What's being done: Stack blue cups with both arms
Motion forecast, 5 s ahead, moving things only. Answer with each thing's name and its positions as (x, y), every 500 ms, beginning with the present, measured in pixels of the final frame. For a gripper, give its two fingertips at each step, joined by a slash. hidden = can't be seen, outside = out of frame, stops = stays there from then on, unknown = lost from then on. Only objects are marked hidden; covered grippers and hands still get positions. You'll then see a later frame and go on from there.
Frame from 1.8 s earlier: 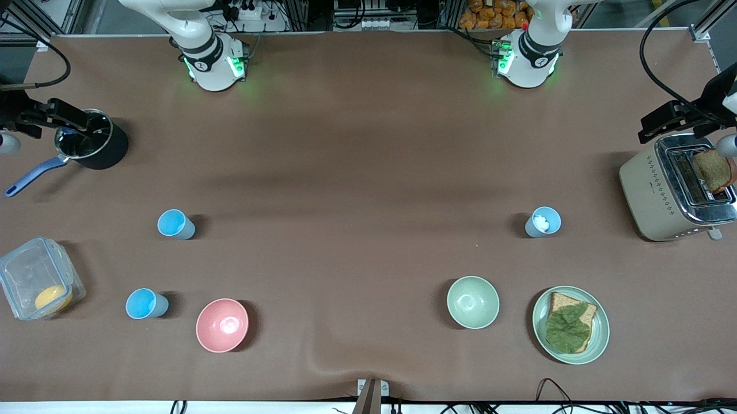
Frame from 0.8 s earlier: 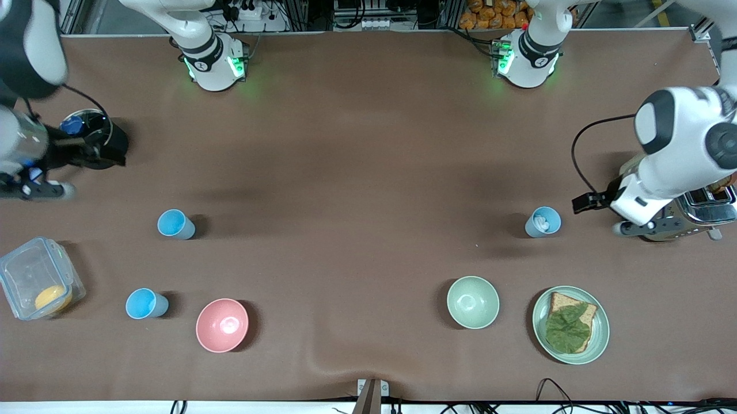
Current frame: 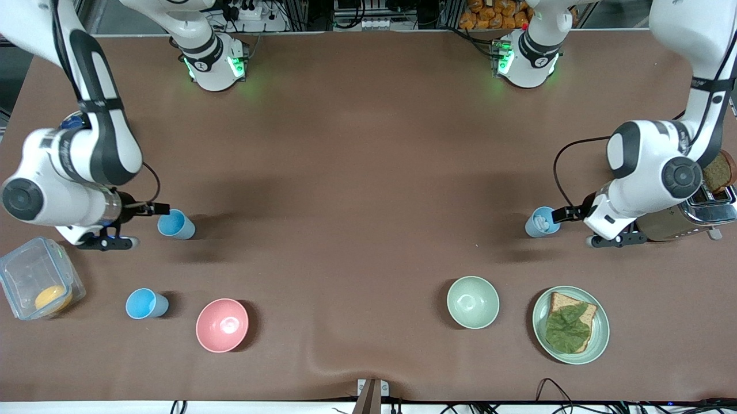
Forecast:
blue cup: (176, 224) (176, 224) (176, 224) (176, 224) (174, 223) (170, 222) (171, 220) (204, 204) (233, 189) (291, 176) (343, 168)
pale blue cup with white contents: (544, 222) (536, 221) (528, 220) (489, 209) (441, 194) (407, 183) (375, 174) (365, 179) stops
robot's left gripper: (555, 221)/(587, 218) (544, 224)/(567, 223) (547, 224)/(548, 224) (504, 212)/(505, 212) (440, 183)/(441, 183) (401, 170)/(402, 170) (386, 170)/(387, 170) (373, 174)/(374, 174) (364, 181)/(379, 177) (402, 190)/(435, 176) (487, 202)/(526, 191)
robot's right gripper: (134, 210)/(166, 211) (131, 214)/(163, 215) (143, 221)/(173, 222) (157, 223)/(171, 224) (160, 228)/(162, 228) (139, 222)/(140, 222) (160, 221)/(161, 221) (200, 202)/(201, 202) (214, 186)/(216, 187) (287, 173)/(288, 173) (339, 158)/(340, 159)

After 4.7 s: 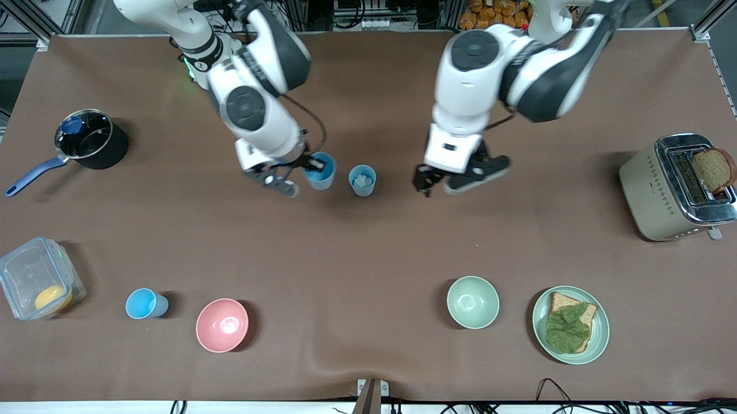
blue cup: (320, 170) (358, 167) (364, 168) (365, 170) stops
robot's left gripper: (429, 194)/(464, 180) (521, 207)/(561, 197) (571, 196)/(614, 187) (601, 176)/(648, 168) (616, 169)/(665, 162) (623, 163)/(672, 155) (615, 156)/(663, 149) (612, 155)/(660, 148) (613, 155)/(661, 148) (614, 154)/(662, 147) (620, 148)/(669, 141)
robot's right gripper: (311, 165)/(312, 166) (346, 161)/(347, 161) (356, 160)/(357, 160) (354, 163)/(356, 164) (339, 160)/(358, 173) (248, 169)/(281, 177) (155, 174)/(191, 178) (83, 166)/(123, 165) (55, 166)/(97, 162) (45, 159)/(89, 156) (42, 157)/(86, 155)

